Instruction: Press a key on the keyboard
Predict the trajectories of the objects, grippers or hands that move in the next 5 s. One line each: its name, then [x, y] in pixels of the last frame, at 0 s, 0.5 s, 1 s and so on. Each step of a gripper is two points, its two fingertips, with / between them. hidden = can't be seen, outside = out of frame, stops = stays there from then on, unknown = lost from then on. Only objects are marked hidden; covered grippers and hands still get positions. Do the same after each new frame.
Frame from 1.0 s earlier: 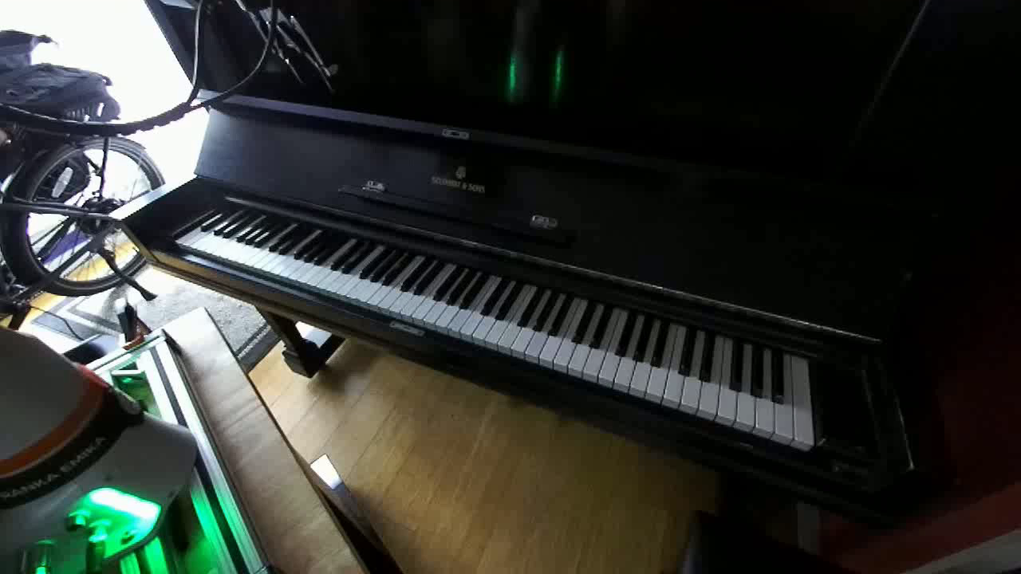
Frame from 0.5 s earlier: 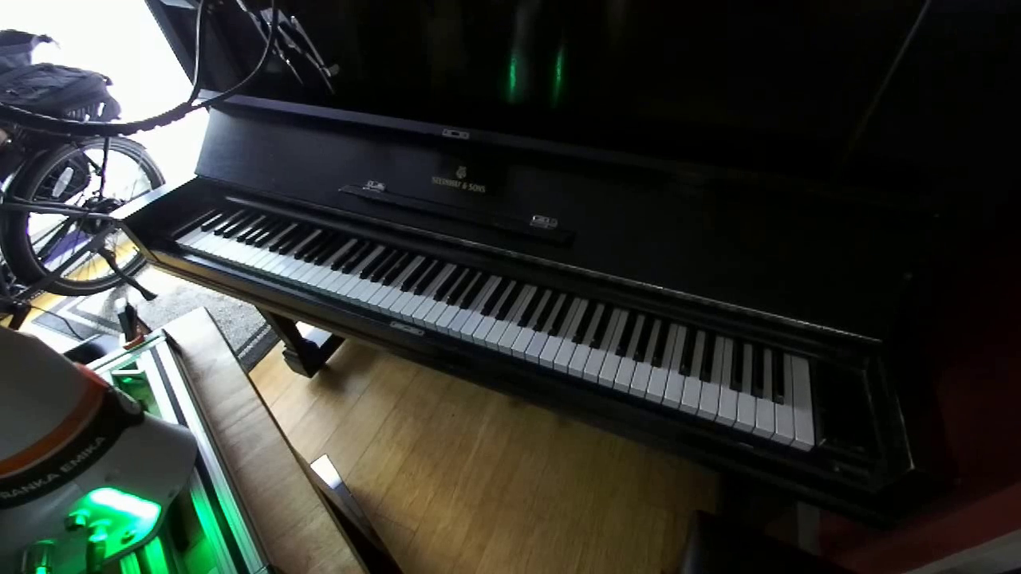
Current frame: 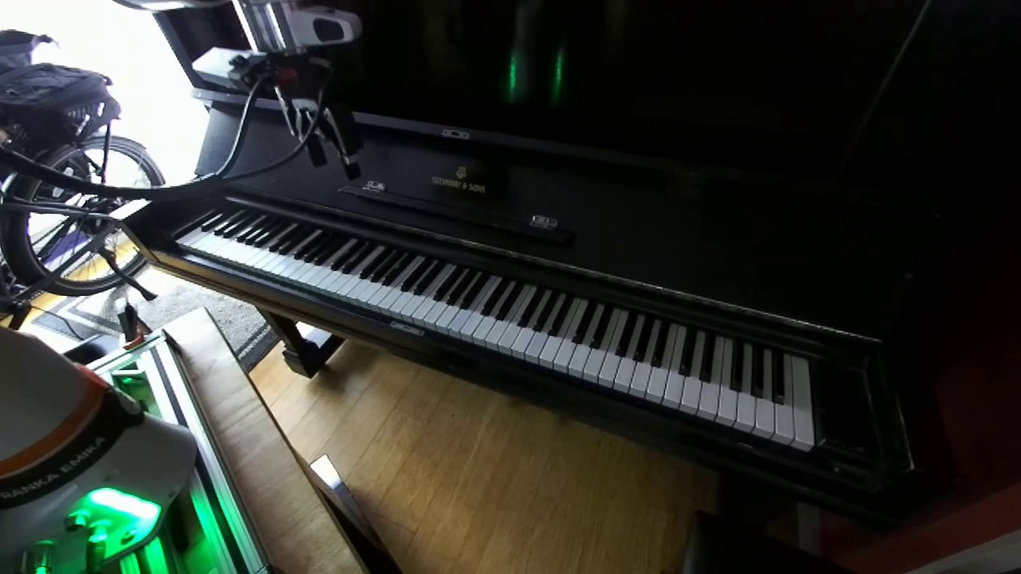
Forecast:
gripper: [356, 179]/[325, 168] [358, 249]/[318, 237] [365, 284]/[325, 270] [374, 284]/[335, 270] [378, 292]/[362, 287] [380, 298]/[380, 298] [389, 298]/[389, 298] [394, 300]/[394, 300] stops

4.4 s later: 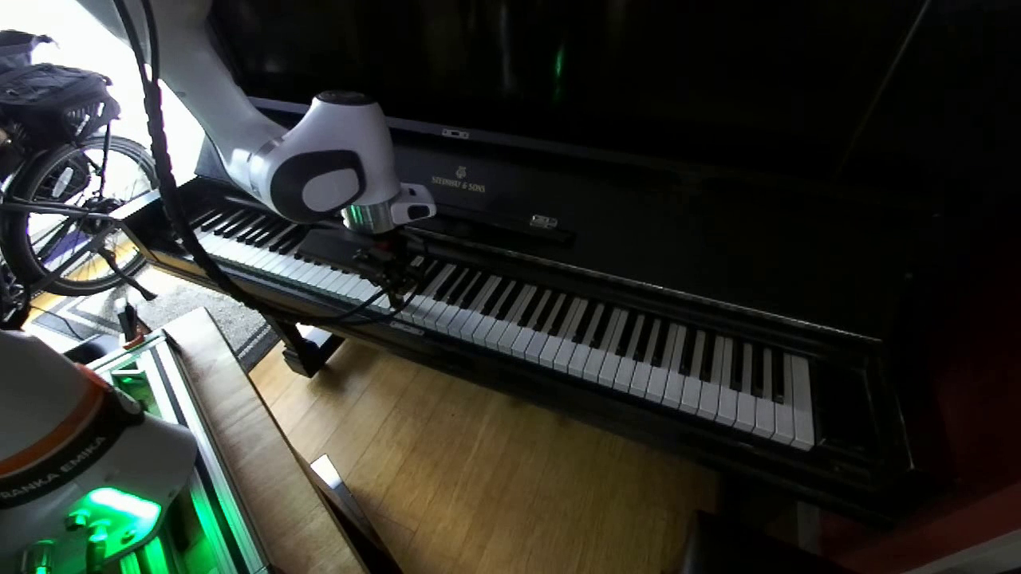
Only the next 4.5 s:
gripper: [399, 305]/[398, 305] [399, 306]/[399, 306] [400, 309]/[399, 309] [400, 309]/[399, 309] [402, 306]/[402, 306] [408, 297]/[406, 297] [422, 288]/[396, 282] [424, 272]/[383, 262] [415, 245]/[377, 235] [405, 220]/[368, 213]

